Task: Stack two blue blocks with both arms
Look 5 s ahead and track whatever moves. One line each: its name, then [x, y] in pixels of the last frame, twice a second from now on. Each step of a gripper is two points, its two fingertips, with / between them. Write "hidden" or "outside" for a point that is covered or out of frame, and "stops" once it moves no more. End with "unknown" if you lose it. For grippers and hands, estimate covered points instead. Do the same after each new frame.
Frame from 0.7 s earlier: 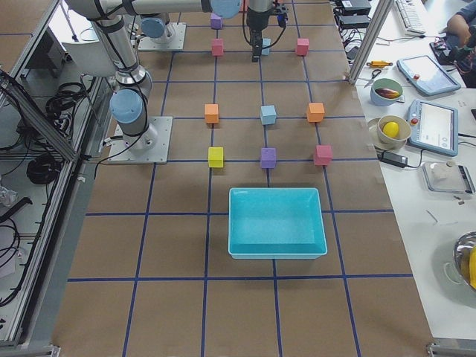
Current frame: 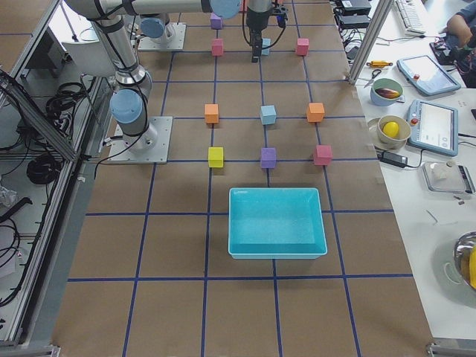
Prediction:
light blue block: [269, 115] [269, 115] [269, 115] [269, 115] [269, 115] [269, 115] [269, 113] [271, 105] [276, 93] [281, 80] [282, 76]
left gripper: [255, 62]/[255, 56] [259, 70]/[259, 63] [263, 79]/[263, 72] [277, 107]/[276, 99] [278, 117]/[278, 109] [274, 119]/[273, 111] [271, 119]/[271, 111] [274, 109]/[273, 102] [278, 97]/[278, 90] [283, 84]/[282, 78] [284, 81]/[283, 74]
right gripper: outside outside outside [265, 39]/[265, 33] [265, 42]/[265, 36] [264, 47]/[264, 41] [264, 49]/[264, 43] [264, 46]/[264, 41] [266, 40]/[266, 35] [268, 34]/[268, 28] [272, 31]/[272, 26]

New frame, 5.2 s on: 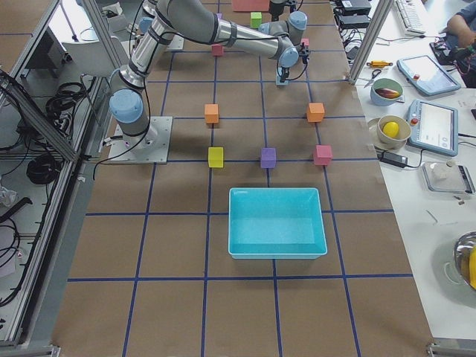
left gripper: [283, 82]/[283, 75] [283, 80]/[283, 73] [283, 78]/[283, 72] [283, 75]/[283, 68] [282, 72]/[281, 65] [273, 73]/[273, 66] [265, 74]/[264, 67] [257, 72]/[257, 65] [253, 70]/[253, 65] stops
right gripper: [274, 30]/[274, 25] outside outside outside outside outside [283, 67]/[283, 61] [282, 69]/[282, 63] outside outside outside

